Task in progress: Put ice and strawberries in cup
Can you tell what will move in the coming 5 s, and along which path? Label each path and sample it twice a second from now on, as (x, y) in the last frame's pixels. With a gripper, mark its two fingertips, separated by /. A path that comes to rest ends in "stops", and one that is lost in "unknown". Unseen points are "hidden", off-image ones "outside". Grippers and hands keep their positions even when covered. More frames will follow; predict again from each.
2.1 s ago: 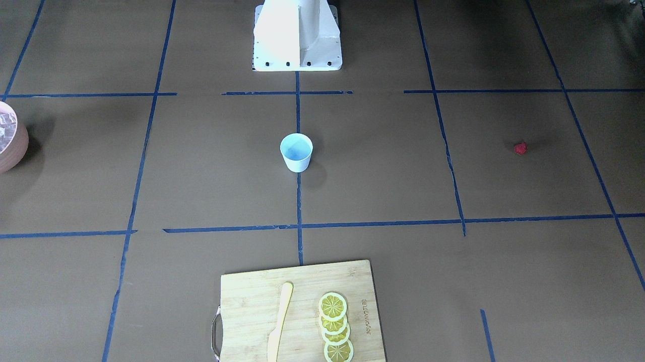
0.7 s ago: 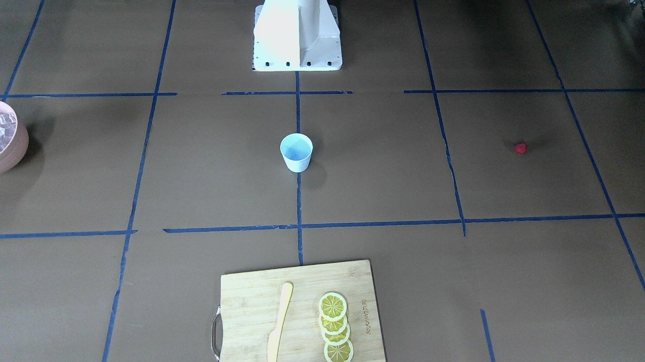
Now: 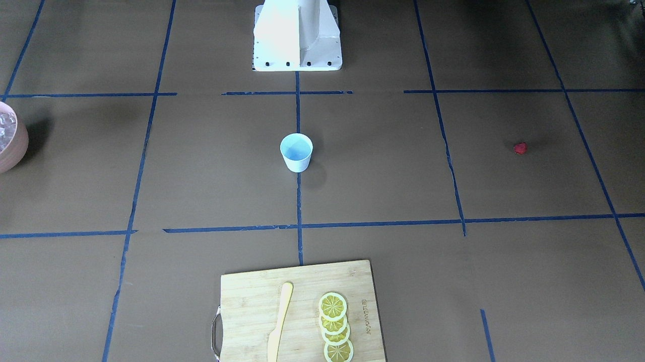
clear ice cube: hidden hidden hidden hidden hidden hidden hidden hidden hidden (95, 153) (175, 146)
robot's right gripper: outside outside outside outside outside outside outside outside outside (123, 147)/(112, 149) (264, 122)/(254, 123)

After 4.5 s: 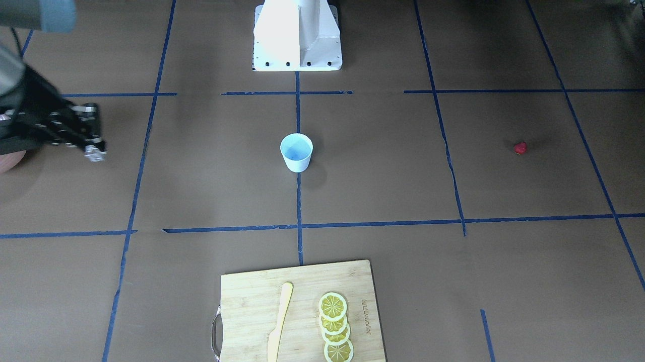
clear ice cube: (95, 153) (183, 145) (271, 138) hidden hidden hidden hidden hidden hidden hidden hidden
robot's right gripper: (139, 145)/(128, 147) (270, 121)/(261, 122) (297, 131)/(288, 131) (305, 139)/(296, 139) (307, 139)/(293, 139) (316, 133)/(278, 134) (248, 135)/(207, 136) (147, 147)/(98, 150) (43, 140)/outside (5, 132)/outside outside

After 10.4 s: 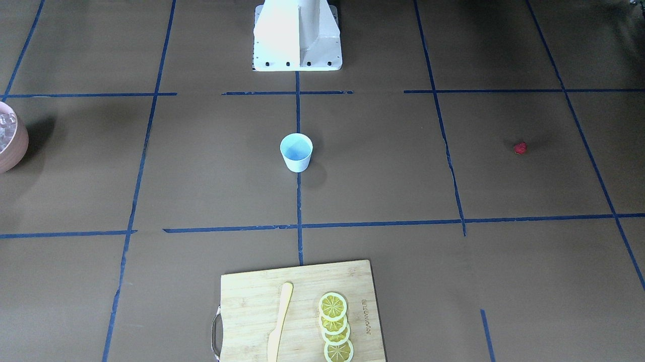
clear ice cube: hidden hidden hidden (147, 125) (249, 134) (281, 138) (289, 141) (296, 144) (297, 154) stops
robot's right gripper: outside outside (18, 126)/(6, 130) (166, 122)/(155, 124) (271, 133)/(261, 134) (300, 146)/(290, 147) (308, 149)/(299, 150) (306, 148)/(297, 149) (309, 146)/(288, 148) (300, 136)/(264, 140) (214, 111)/(170, 117)

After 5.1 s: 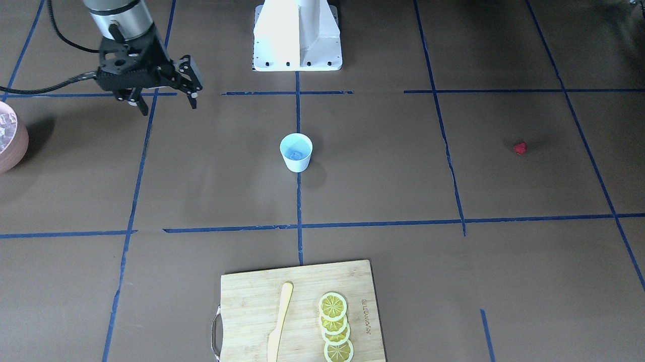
robot's right gripper: (193, 108)/(148, 114) (97, 112)/(49, 120) (15, 112)/outside outside outside outside (1, 126)/outside (1, 127)/outside (1, 127)/outside outside (3, 119)/outside

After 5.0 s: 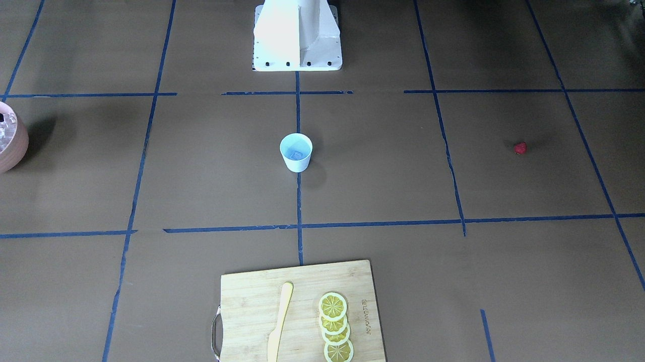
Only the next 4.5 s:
clear ice cube: hidden hidden hidden (252, 133) (290, 136) (300, 141) (299, 147) (299, 153) stops
robot's left gripper: outside outside outside outside outside outside outside outside outside/(632, 87) (622, 99)/(587, 99)
robot's right gripper: (4, 120)/outside (16, 114)/outside (147, 123)/(132, 128) (266, 135)/(252, 137) (307, 137)/(293, 139) (308, 138)/(295, 139) (306, 139)/(292, 140) (311, 131)/(274, 135) (252, 118)/(210, 119) (158, 124)/(110, 129)

